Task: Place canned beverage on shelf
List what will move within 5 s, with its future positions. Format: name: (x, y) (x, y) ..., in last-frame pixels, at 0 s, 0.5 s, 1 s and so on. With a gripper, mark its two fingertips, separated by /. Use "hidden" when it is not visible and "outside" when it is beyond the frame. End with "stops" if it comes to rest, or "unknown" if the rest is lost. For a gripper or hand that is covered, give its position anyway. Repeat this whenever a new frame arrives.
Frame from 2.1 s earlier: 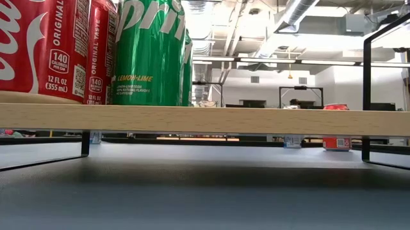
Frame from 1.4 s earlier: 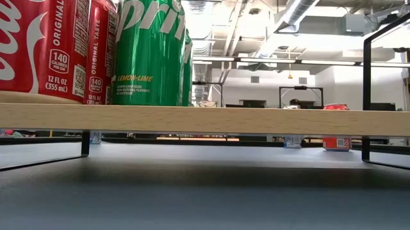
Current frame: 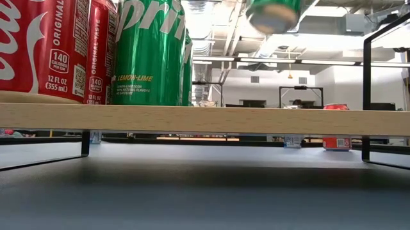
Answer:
green Sprite can: (274, 11) (290, 23) (322, 41) (324, 49) (318, 50) (318, 50) (318, 50) (318, 50) (316, 50) (298, 51) (291, 51)
gripper: outside outside (275, 10)/(359, 8) (271, 18)/(361, 15) outside outside outside outside outside outside outside

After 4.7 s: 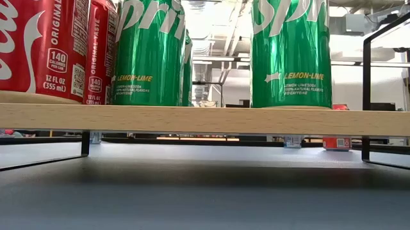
green Sprite can: (291, 51) (291, 51) (291, 51) (291, 51) (291, 50) (257, 37) (221, 23) (184, 9) (176, 15) (170, 22) (193, 32)

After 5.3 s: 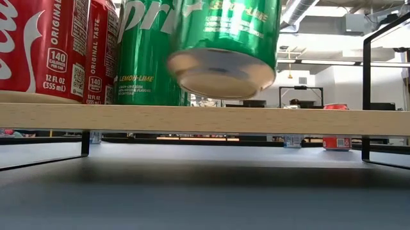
green Sprite can: (225, 40) (230, 43) (232, 45) (236, 46) (231, 46) (229, 46) (229, 46) (227, 46) (217, 45) (207, 45) (197, 45)

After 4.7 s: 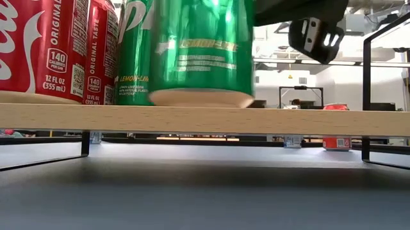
green Sprite can: (202, 45) (194, 45) (188, 45) (185, 45) (182, 45) (174, 45) (153, 45) (132, 45) (118, 45) (113, 45) (113, 45)

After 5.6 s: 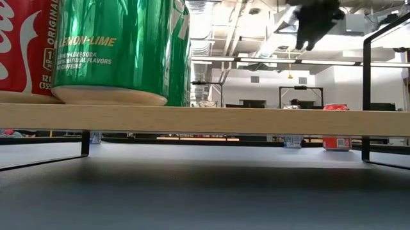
gripper: (298, 50)/(309, 50) (298, 65)/(311, 65) (298, 81)/(314, 79) (308, 88)/(323, 87) (319, 94)/(333, 93) (324, 96)/(340, 96) (319, 96)/(345, 96) (321, 104)/(351, 102) (321, 110)/(349, 108) (320, 114)/(346, 113) (316, 118)/(341, 118)

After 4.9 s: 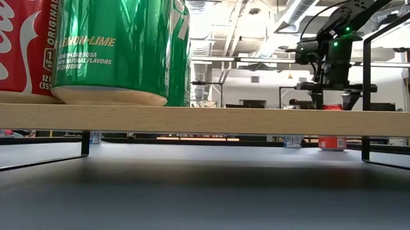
red Fanta strawberry can: (332, 127) (310, 110) (286, 89) (274, 55) (262, 39) (247, 39) (242, 45) (224, 56) (226, 59) (228, 64) (229, 70)
gripper: (319, 118)/(344, 118) (301, 99)/(324, 98) (282, 75)/(302, 74) (272, 39)/(294, 42) (249, 20)/(279, 25) (227, 22)/(266, 24) (219, 22)/(262, 24) (204, 31)/(246, 36) (204, 45)/(252, 42) (204, 57)/(256, 50) (204, 65)/(256, 57)

